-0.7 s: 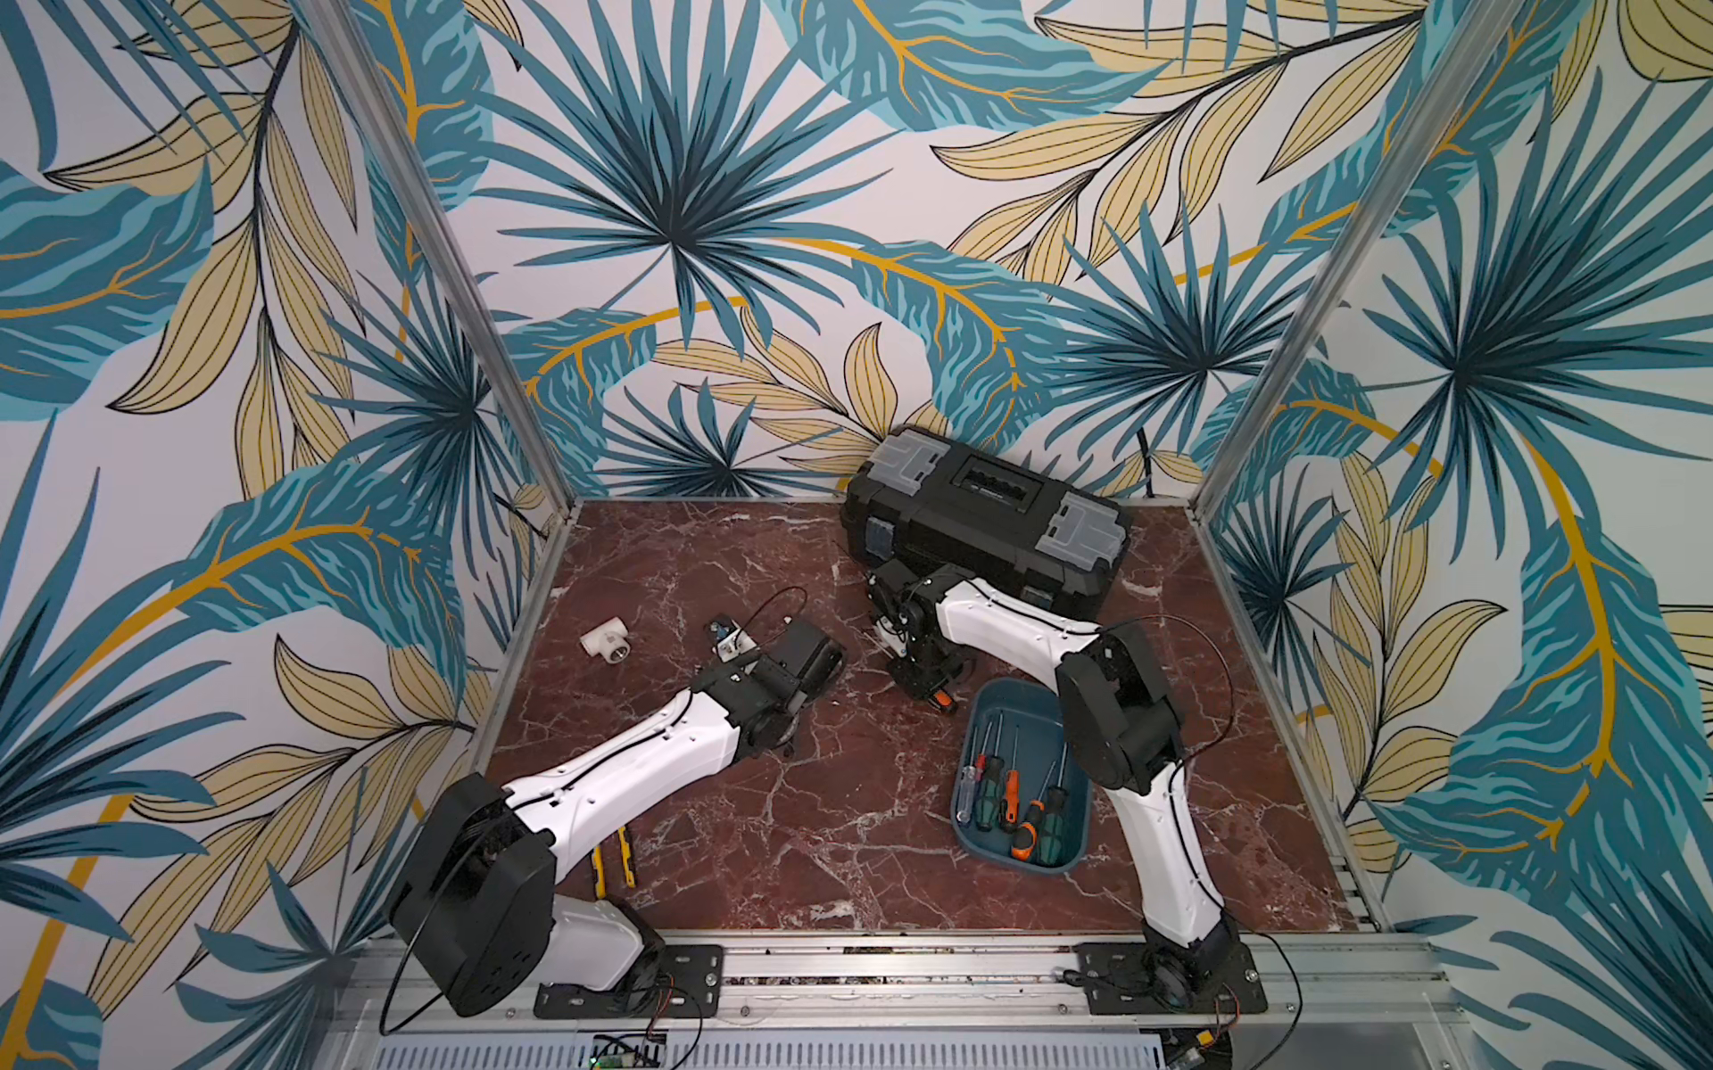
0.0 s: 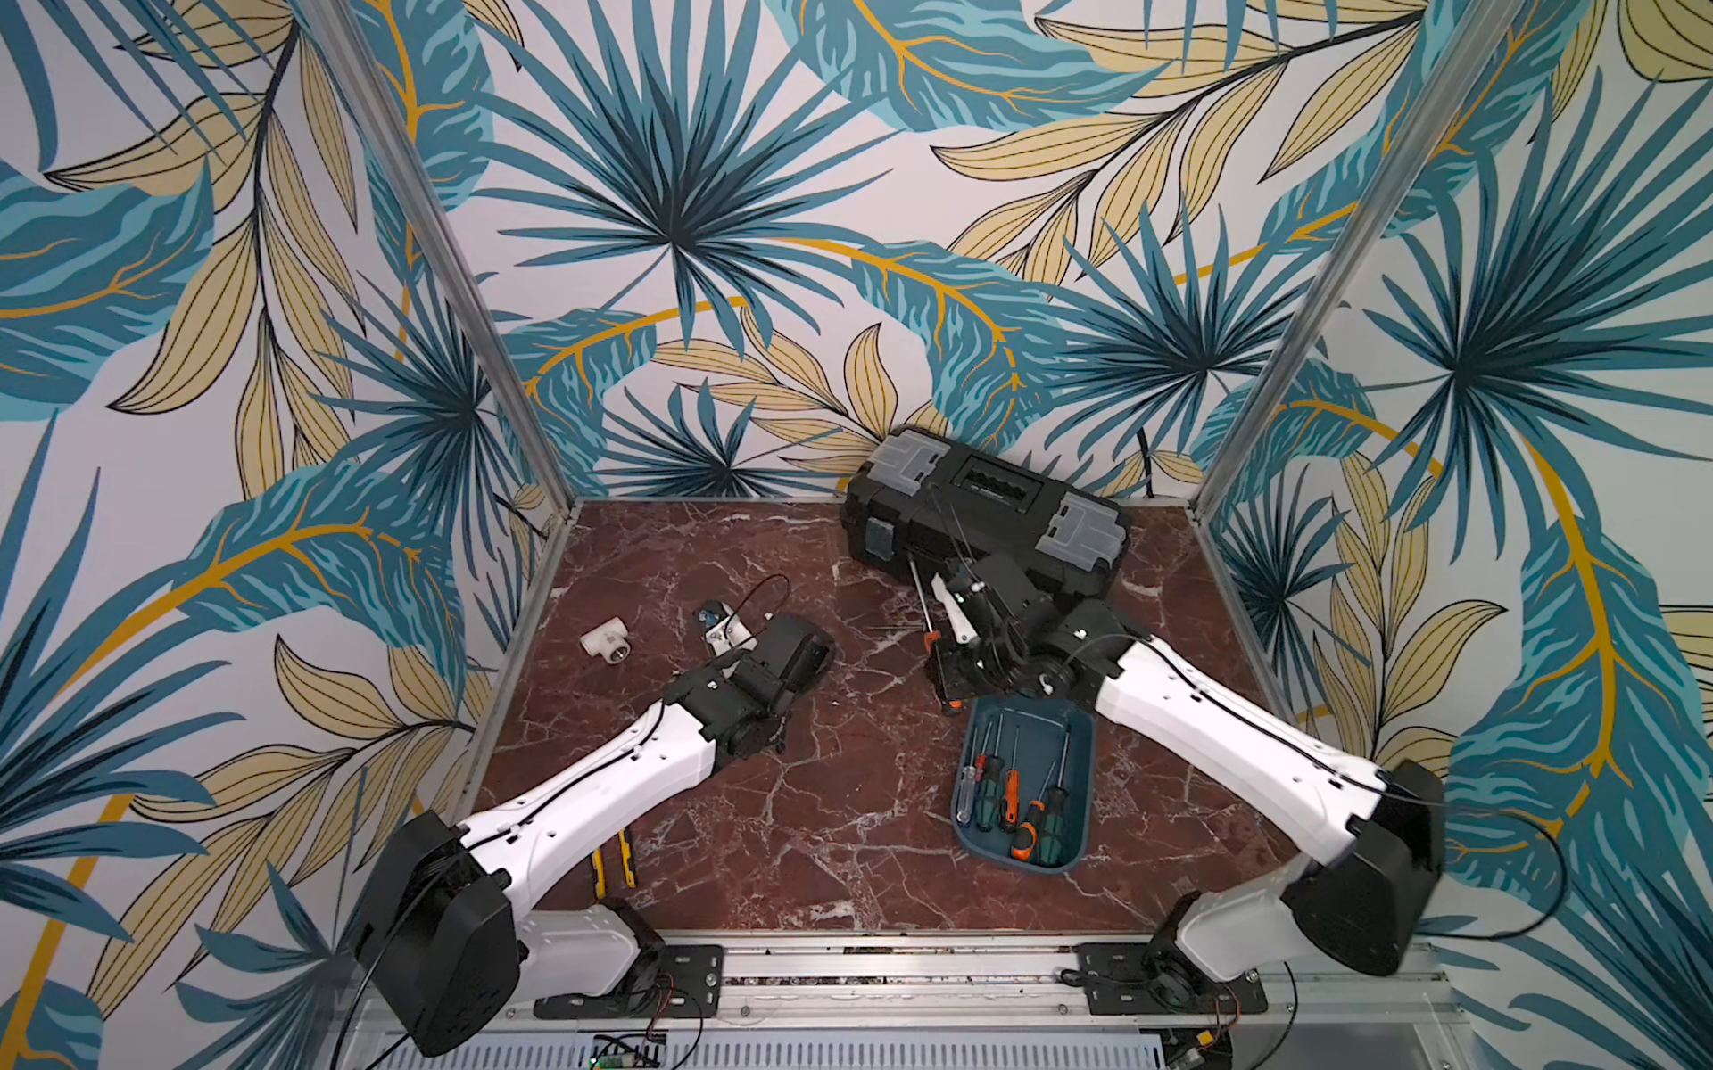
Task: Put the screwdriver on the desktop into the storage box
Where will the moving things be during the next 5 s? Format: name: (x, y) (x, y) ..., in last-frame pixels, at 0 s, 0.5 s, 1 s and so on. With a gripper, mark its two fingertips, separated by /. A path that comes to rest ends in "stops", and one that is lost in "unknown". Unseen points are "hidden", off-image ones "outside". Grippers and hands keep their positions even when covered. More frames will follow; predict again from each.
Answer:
orange and black screwdriver: (931, 642) (1003, 756) (1026, 783) stops
yellow and black screwdriver: (931, 626) (931, 626) (931, 626) (931, 626) (931, 626) (931, 626) (931, 626) (931, 626) (896, 694) (873, 719) (873, 717)
left gripper: (808, 645)/(830, 661) (815, 647)/(836, 663) (827, 649)/(849, 666) (857, 636)/(879, 652) (891, 618)/(913, 634) (776, 645)/(798, 658) (744, 650)/(768, 661) (728, 639)/(752, 650) (724, 641)/(748, 652) (719, 652)/(743, 663) (713, 663)/(737, 673)
right gripper: (937, 682)/(953, 677) (995, 776)/(1015, 777) (1013, 799)/(1038, 804) (997, 746)/(1020, 747) (974, 679)/(993, 674) (897, 645)/(918, 647) (878, 639)/(899, 645) (875, 637)/(897, 642) (842, 666)/(860, 674) (827, 699)/(846, 707) (838, 744)/(861, 750)

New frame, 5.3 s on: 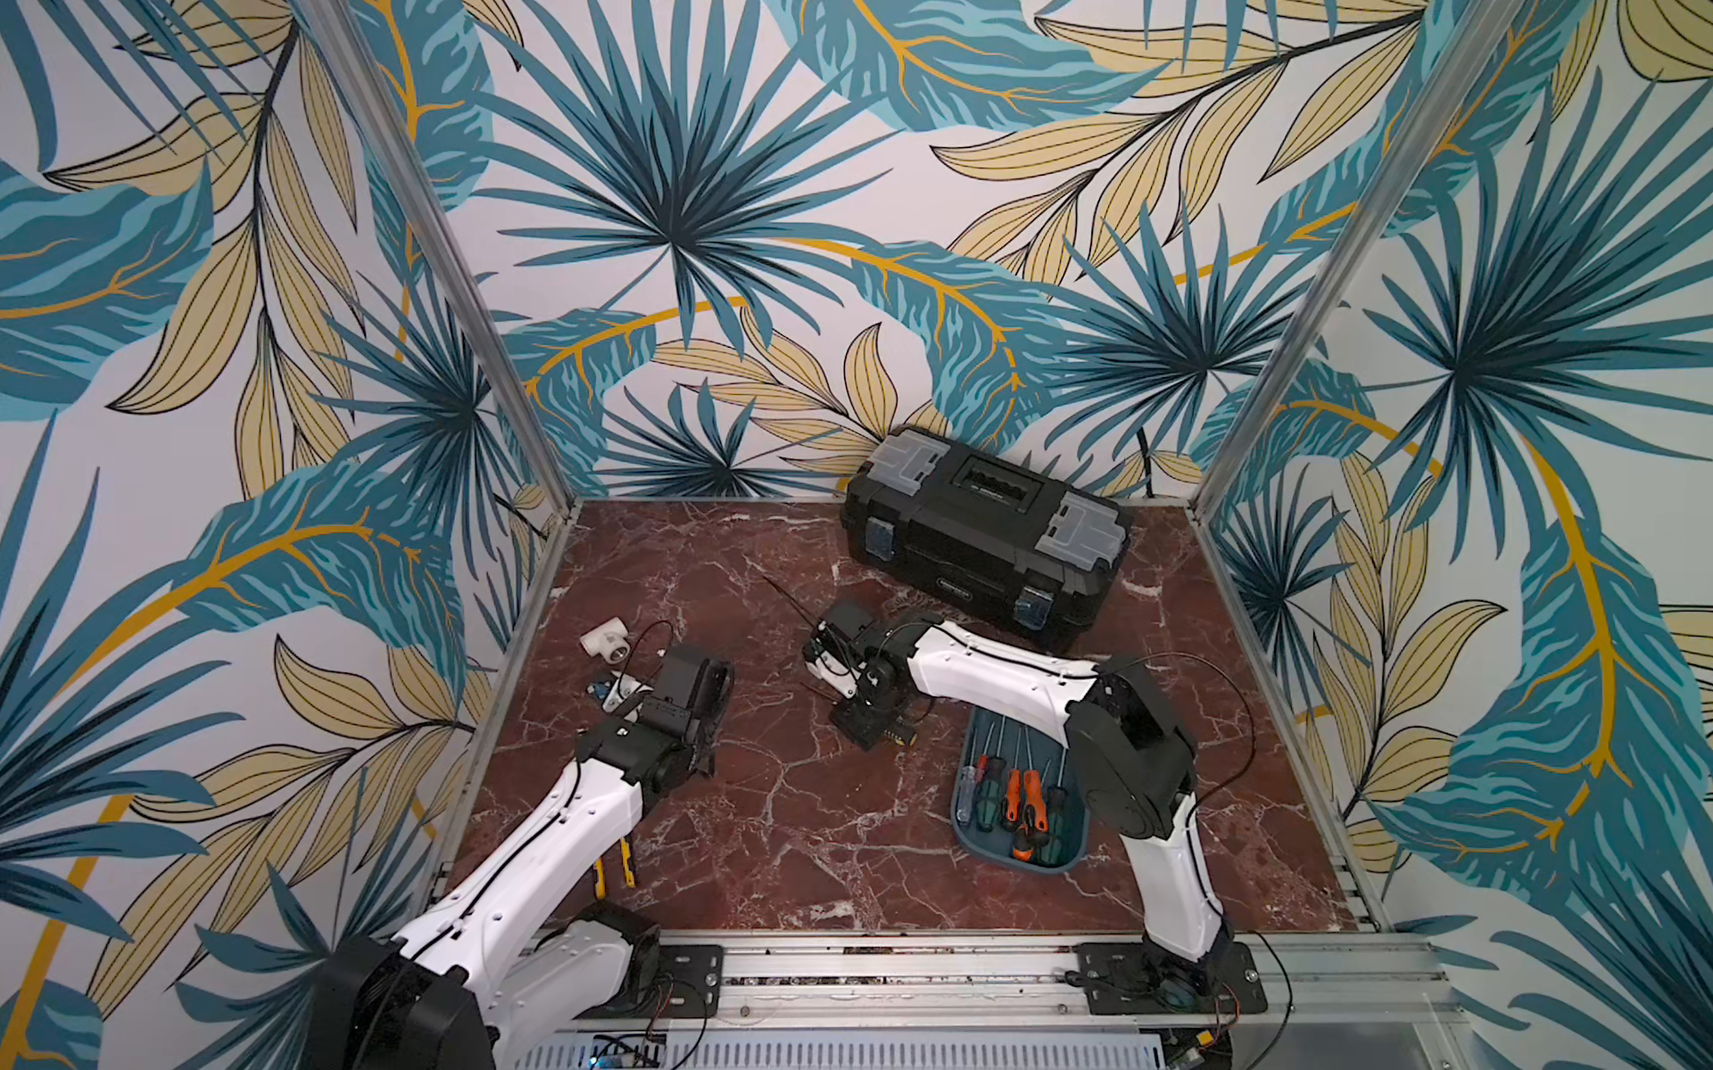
orange and black screwdriver: (1033, 781) (1033, 781) (1033, 781) (1033, 781) (1033, 781) (1033, 781) (1031, 780) (1002, 766) (953, 743) (937, 738) (937, 738)
yellow and black screwdriver: (873, 717) (874, 719) (881, 723) (928, 749) (989, 780) (995, 777) (1000, 775) (975, 763) (928, 746) (910, 741) (910, 741)
teal storage box: (1022, 776) (1022, 776) (1022, 776) (1022, 776) (1022, 776) (1022, 776) (1020, 775) (991, 761) (945, 739) stops
left gripper: (707, 669)/(731, 679) (705, 670)/(729, 681) (703, 671)/(727, 682) (706, 669)/(730, 680) (708, 668)/(732, 679) (703, 666)/(727, 677) (703, 658)/(728, 669) (695, 661)/(719, 672) (688, 662)/(714, 672) (668, 659)/(718, 666) (642, 663)/(728, 666)
right gripper: (848, 736)/(873, 744) (859, 736)/(881, 732) (874, 739)/(895, 728) (924, 759)/(944, 753) (980, 778)/(1004, 782) (1015, 775)/(1041, 781) (1059, 779)/(1083, 785) (1033, 767)/(1057, 771) (1014, 717)/(1037, 722) (1066, 682)/(1115, 690) (1103, 693)/(1194, 701)

